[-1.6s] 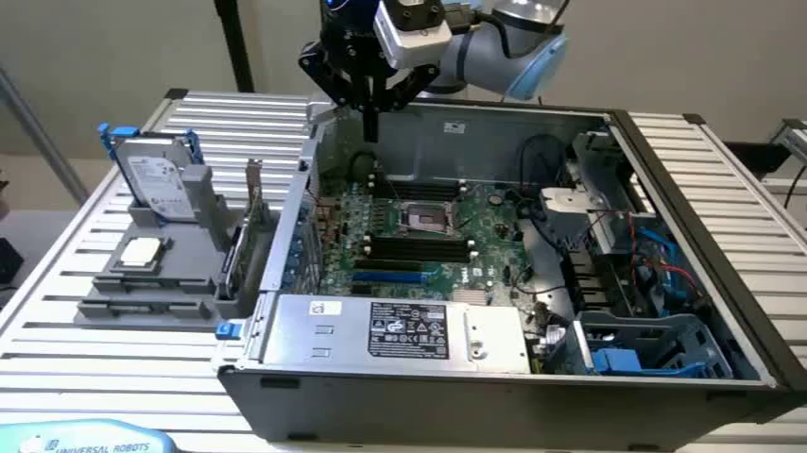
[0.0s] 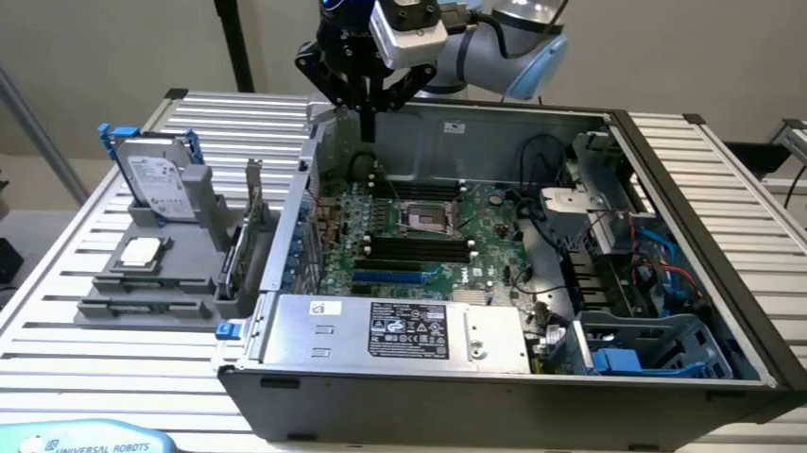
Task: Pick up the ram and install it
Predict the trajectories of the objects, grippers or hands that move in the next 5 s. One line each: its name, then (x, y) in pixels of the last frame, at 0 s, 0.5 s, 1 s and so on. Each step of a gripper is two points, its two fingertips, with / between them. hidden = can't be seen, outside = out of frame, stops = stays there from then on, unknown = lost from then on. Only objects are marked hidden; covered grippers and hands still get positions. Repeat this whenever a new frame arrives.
gripper: (369, 136)/(369, 136) (355, 140)/(354, 140) (334, 144)/(334, 143) (311, 146)/(311, 146) (288, 149)/(288, 149) (265, 153)/(264, 153) (242, 157)/(241, 157) (218, 162)/(217, 162) (195, 166)/(194, 166) (172, 171)/(171, 171) (149, 176)/(148, 176)

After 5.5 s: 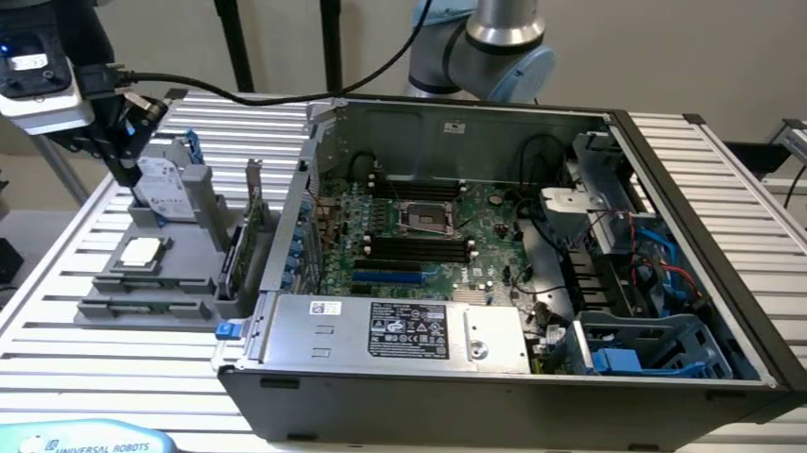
gripper: (126, 180)/(125, 180) (106, 183)/(106, 183) (100, 185)/(100, 185) stops

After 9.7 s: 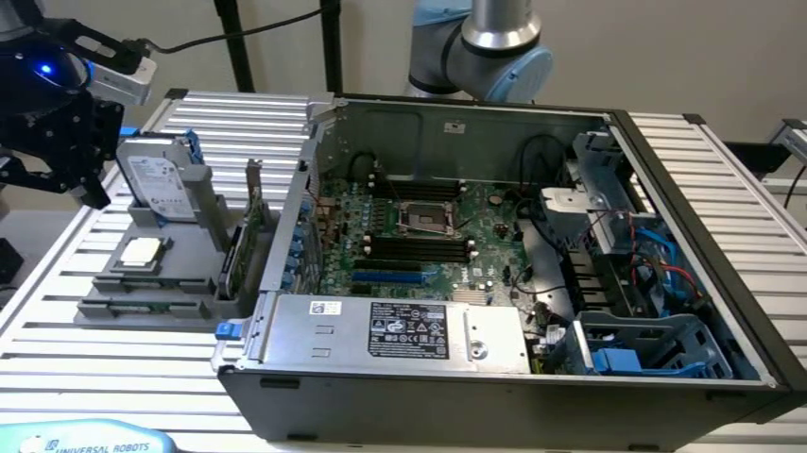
gripper: (98, 202)/(98, 202) (98, 203)/(98, 204) (99, 205)/(99, 206) (101, 209)/(101, 210) (103, 214)/(103, 214) (102, 226)/(102, 226) (99, 240)/(99, 240) (103, 248)/(102, 250) (114, 247)/(104, 264) (120, 248)/(106, 273) (123, 254)/(109, 278)

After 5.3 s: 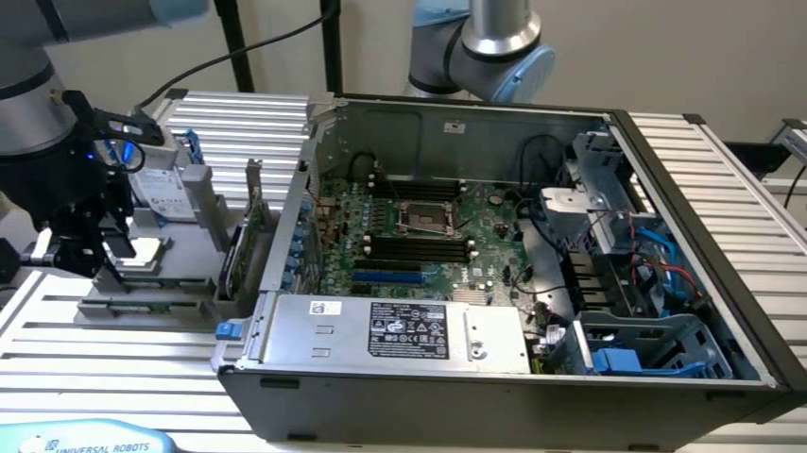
gripper: (125, 257)/(112, 281) (128, 262)/(115, 286) (132, 267)/(119, 291) (135, 272)/(122, 295) (138, 276)/(126, 300) (141, 281)/(129, 304) (144, 285)/(132, 308) (146, 290)/(135, 313) (147, 294)/(137, 318) stops

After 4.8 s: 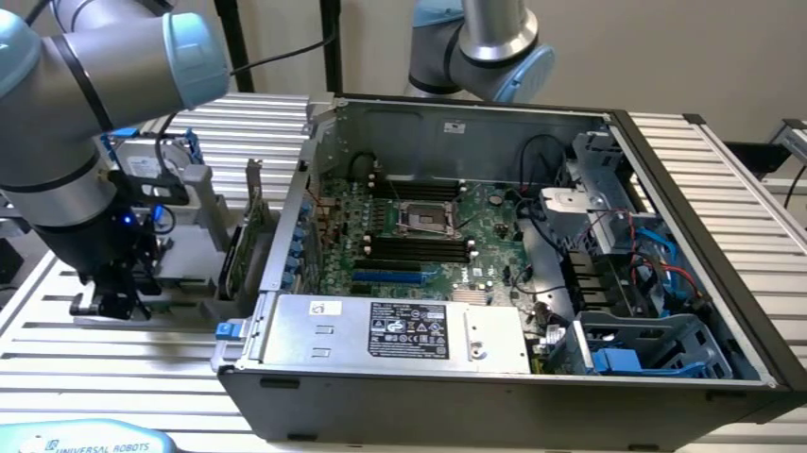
green RAM stick: (144, 307) (144, 307) (144, 307) (144, 307) (144, 307) (144, 307) (144, 307) (144, 307) (142, 304) (139, 300) (131, 289)
gripper: (150, 294)/(140, 318) (151, 294)/(141, 318) (150, 298)/(143, 315) (149, 301)/(145, 311) (149, 301)/(145, 311) (147, 305)/(146, 308) (147, 305)/(146, 308) (147, 305)/(146, 308) (147, 304)/(146, 307) (144, 300)/(143, 303) (137, 290)/(136, 292)

